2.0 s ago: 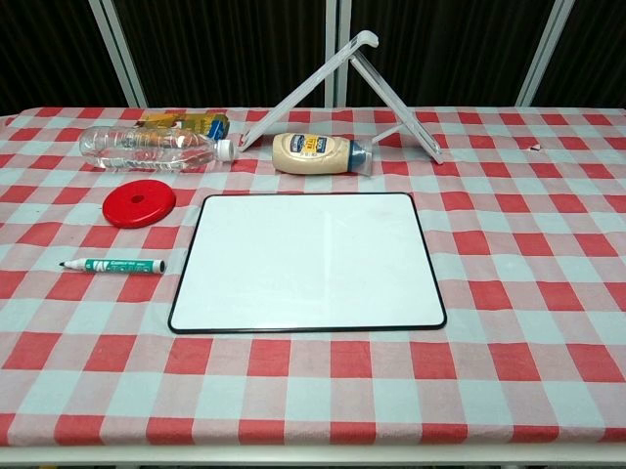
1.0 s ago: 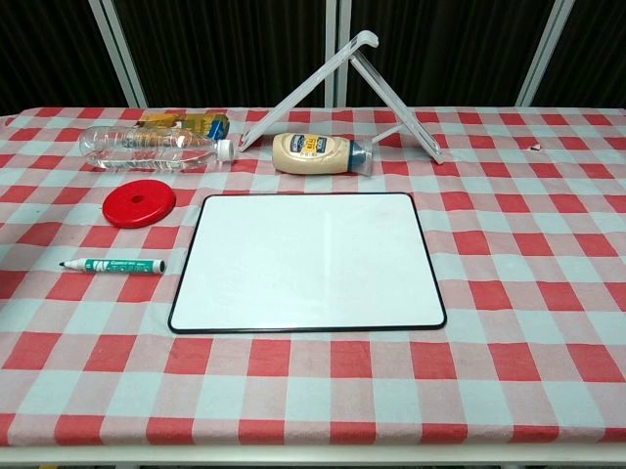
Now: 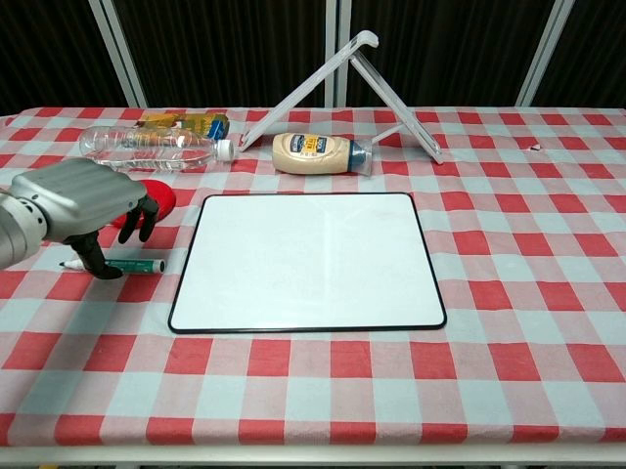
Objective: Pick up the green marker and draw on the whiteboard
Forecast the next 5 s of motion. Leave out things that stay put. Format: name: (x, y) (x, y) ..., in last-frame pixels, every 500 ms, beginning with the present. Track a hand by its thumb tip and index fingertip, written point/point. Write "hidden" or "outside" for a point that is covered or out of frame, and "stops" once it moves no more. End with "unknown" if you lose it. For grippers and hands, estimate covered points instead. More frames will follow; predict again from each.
green and white marker: (114, 266) (114, 266) (114, 266) (113, 267) (134, 256) (231, 218) (265, 230) (302, 233) (301, 221) (286, 229) (288, 263)
left robot hand: (120, 274)/(143, 239) (129, 278)/(148, 253) (129, 278)/(145, 257) (131, 278)/(143, 259) (155, 263)/(158, 245) (246, 220)/(232, 207) (279, 232)/(264, 219) (318, 236)/(302, 223) (317, 224)/(301, 212) (302, 230)/(287, 218) (304, 262)/(288, 251)

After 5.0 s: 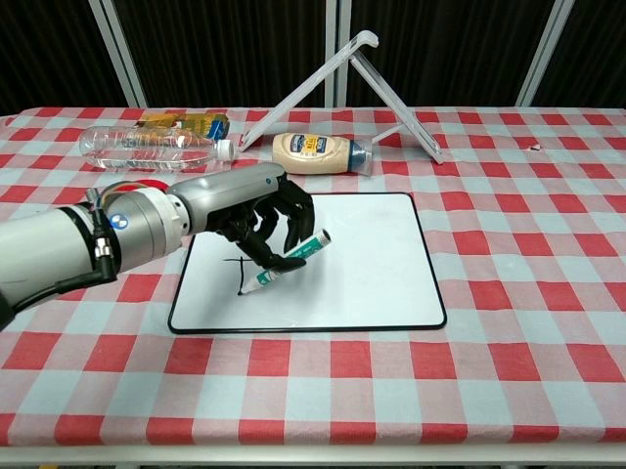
green and white marker: (288, 263) (245, 201) (270, 216) (287, 226) (287, 234) (257, 238) (288, 234) (320, 245) (298, 190) (151, 206) (113, 241)
left robot hand: (304, 262)/(288, 251) (260, 199)/(244, 190) (286, 215)/(269, 205) (304, 226)/(287, 216) (304, 234)/(287, 225) (276, 237)/(257, 227) (305, 233)/(287, 223) (339, 244)/(319, 234) (318, 188)/(300, 178) (173, 213)/(174, 197) (125, 251)/(138, 219)

